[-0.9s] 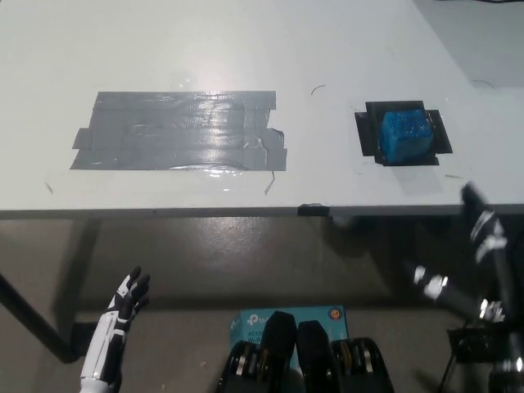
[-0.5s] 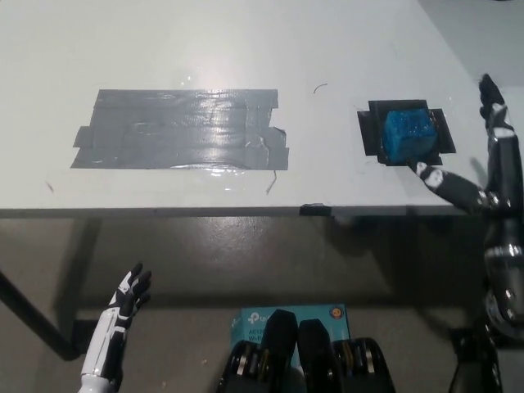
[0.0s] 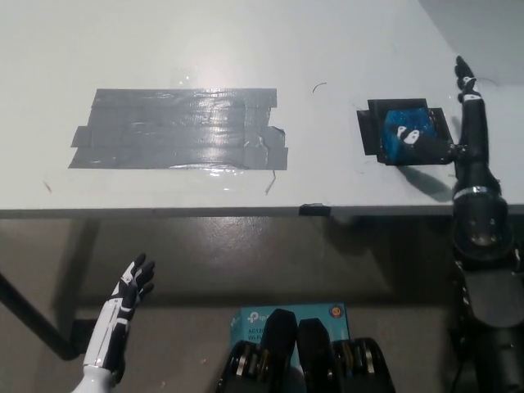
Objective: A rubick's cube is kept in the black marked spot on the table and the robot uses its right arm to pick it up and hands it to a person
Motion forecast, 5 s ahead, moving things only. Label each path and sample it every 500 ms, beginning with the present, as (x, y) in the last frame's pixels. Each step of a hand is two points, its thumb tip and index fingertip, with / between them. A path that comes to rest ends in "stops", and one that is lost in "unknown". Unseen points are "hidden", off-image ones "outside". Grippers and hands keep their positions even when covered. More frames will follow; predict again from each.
blue Rubik's cube: (408, 135) (408, 135) (408, 135) (408, 135) (408, 135) (400, 126) (398, 124) (411, 89) (436, 36) (421, 20) (360, 21)
left robot hand: (151, 274)/(143, 254) (151, 266)/(144, 246) (153, 266)/(145, 246) (152, 266)/(145, 246) (154, 264)/(146, 244) (153, 261)/(145, 240) stops
right robot hand: (388, 127)/(459, 56) (373, 131)/(436, 71) (376, 146)/(436, 93) (374, 146)/(435, 95) (378, 140)/(426, 90) (386, 119)/(412, 98) (392, 113)/(411, 96) (411, 73)/(433, 54) (441, 19)/(469, 11) (425, 1)/(454, 0) (352, 10)/(378, 5)
human hand: outside outside outside outside outside outside outside outside (284, 66)/(305, 131) (282, 72)/(302, 129) (283, 61)/(308, 113)

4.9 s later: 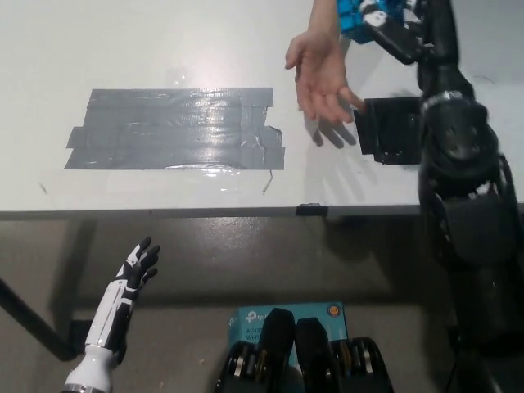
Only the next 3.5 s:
blue Rubik's cube: (370, 11) (318, 61) (295, 53) (282, 48) hidden hidden hidden hidden
left robot hand: (156, 258)/(149, 237) (156, 269)/(150, 248) (156, 275)/(150, 247) (157, 279)/(151, 247) (161, 282)/(152, 251) (163, 285)/(153, 255) (165, 283)/(154, 254) (171, 276)/(156, 245)
right robot hand: (362, 1)/(391, 0) (310, 49)/(326, 27) (306, 54)/(329, 18) (310, 48)/(354, 7) (340, 71)/(397, 20) (379, 176)/(425, 97) (402, 281)/(461, 203) (402, 296)/(463, 242)
human hand: (287, 67)/(312, 119) (266, 38)/(293, 88) (263, 32)/(274, 79) (261, 28)/(262, 75) outside outside outside outside

